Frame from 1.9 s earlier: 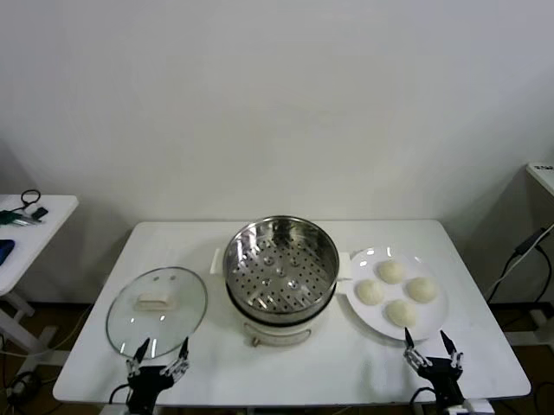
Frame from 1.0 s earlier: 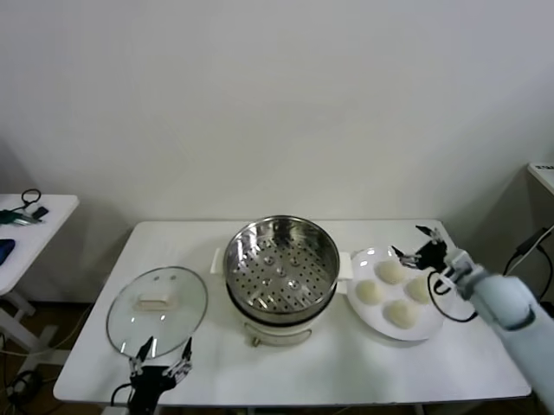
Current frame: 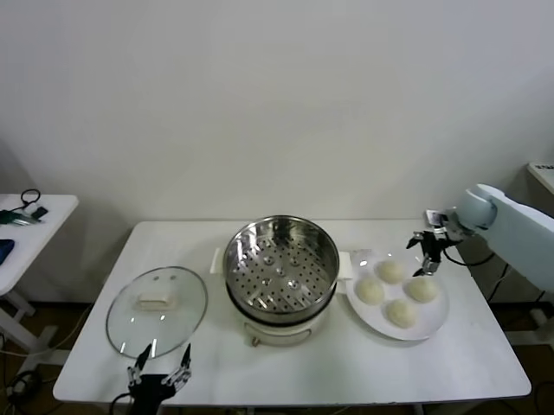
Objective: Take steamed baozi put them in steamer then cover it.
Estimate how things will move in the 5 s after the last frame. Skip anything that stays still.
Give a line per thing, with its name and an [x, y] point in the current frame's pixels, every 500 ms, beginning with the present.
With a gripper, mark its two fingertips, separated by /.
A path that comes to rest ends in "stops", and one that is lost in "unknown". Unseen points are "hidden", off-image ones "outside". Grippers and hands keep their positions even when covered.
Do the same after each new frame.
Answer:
white baozi: [391, 271] [389, 271] [389, 268] [371, 230] [319, 220] [299, 227] [289, 236] [280, 243] stops
robot's right gripper: [404, 254]/[409, 281] [393, 257]/[398, 283] [390, 258]/[393, 277] [362, 208]/[371, 227] [298, 213]/[320, 227] [277, 234]/[300, 240] [268, 240]/[294, 245] [284, 204]/[315, 220] [362, 232]/[377, 261] [370, 264]/[379, 294] [368, 280]/[373, 306]

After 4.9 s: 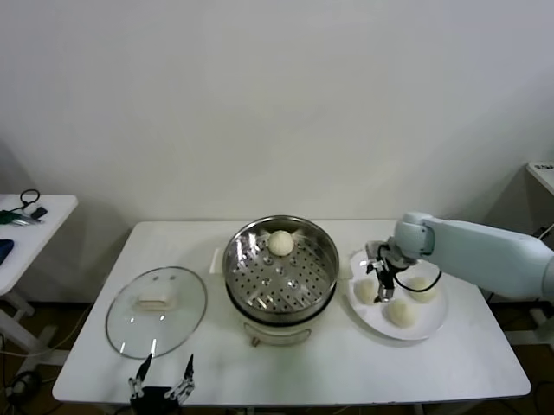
white baozi: [368, 291] [368, 290] [359, 231] [308, 236] [258, 257] [254, 268] stops
robot's right gripper: [368, 278]/[375, 306] [368, 278]/[372, 298] [356, 215]/[362, 235] [275, 215]/[280, 238] [254, 251]/[258, 273] [250, 254]/[254, 281] [273, 238]/[280, 270] [374, 251]/[384, 283] [401, 280]/[411, 312] [401, 297]/[410, 328] [398, 302]/[406, 327]

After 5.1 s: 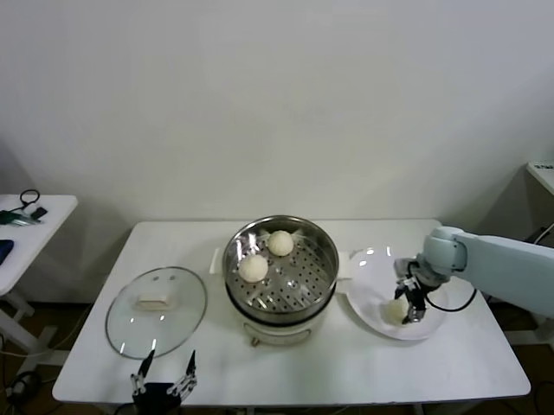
white baozi: [399, 311] [382, 265] [313, 225] [282, 267] [275, 286] [273, 293] stops
white baozi: hidden [422, 290] [422, 290] [422, 290] [422, 290] [422, 290] [422, 290] [422, 290] [420, 290] [403, 274] [374, 248]
robot's right gripper: [397, 300]/[406, 325] [374, 247]/[388, 270] [297, 222]/[324, 238] [271, 266]/[299, 275] [262, 288]/[290, 295] [265, 281]/[300, 290] [342, 220]/[369, 244] [408, 244]/[423, 273] [420, 273]/[432, 301] [421, 281]/[429, 304] [405, 250]/[413, 273]

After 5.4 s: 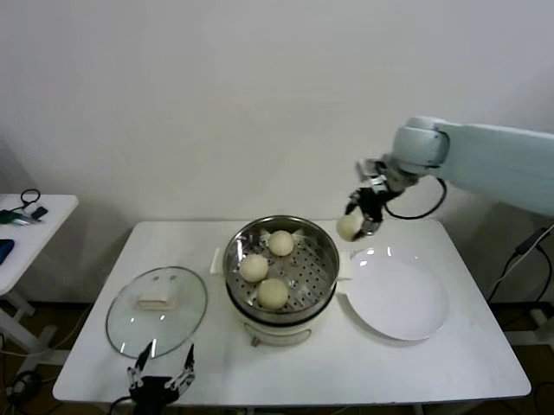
white baozi: [351, 227] [327, 249] [304, 270] stops
robot's left gripper: [151, 343]/[192, 344] [147, 340]/[188, 341] [145, 340]/[187, 340] [143, 337]/[185, 338] [141, 320]/[183, 322] [140, 301]/[182, 305] [118, 290]/[161, 298] [117, 294]/[142, 311] [132, 295]/[143, 312] [138, 280]/[146, 297] [142, 285]/[146, 295]
robot's right gripper: [343, 219]/[351, 243] [301, 245]/[308, 270] [300, 260]/[308, 284] [296, 238]/[304, 270] [330, 175]/[316, 204] [418, 177]/[390, 195] [448, 266]/[417, 274] [453, 300]/[420, 303] [457, 310]/[424, 312] [460, 316]/[426, 317] [456, 316]/[422, 317]

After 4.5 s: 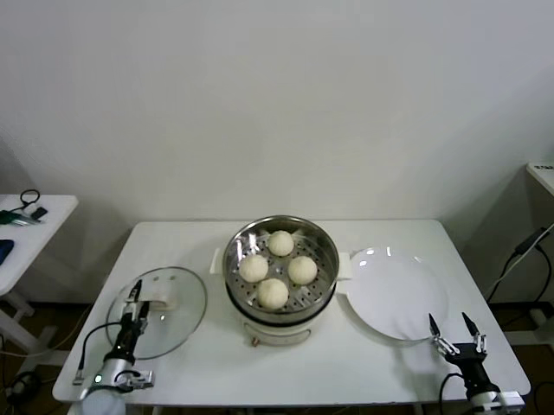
glass lid with white handle: [157, 312] [157, 312] [157, 314] [126, 292] [152, 254] [220, 246] [277, 251] [280, 262] stops
robot's left gripper: [138, 280]/[146, 297] [142, 285]/[146, 295] [145, 291]/[146, 292] [114, 272]/[115, 274] [125, 224]/[127, 226] [203, 214]/[204, 216] [260, 219]/[261, 222] [271, 229]/[272, 231] [273, 234]/[274, 236] [273, 234]/[274, 239] [269, 229]/[276, 249]
robot's right gripper: [460, 316]/[426, 317] [456, 316]/[422, 317] [455, 311]/[421, 312] [454, 309]/[419, 311] [448, 308]/[413, 311] [438, 305]/[404, 308] [436, 303]/[402, 306] [439, 307]/[405, 309] [441, 308]/[407, 310] [439, 304]/[405, 306] [434, 303]/[401, 306]

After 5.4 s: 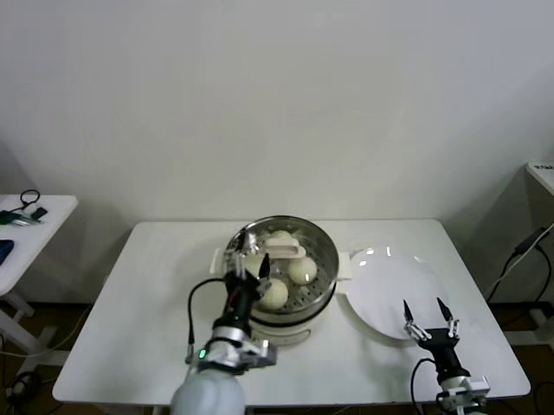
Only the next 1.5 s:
robot's left gripper: [246, 230]/[268, 254] [153, 255]/[193, 268] [128, 294]/[167, 297] [124, 307]/[161, 308]

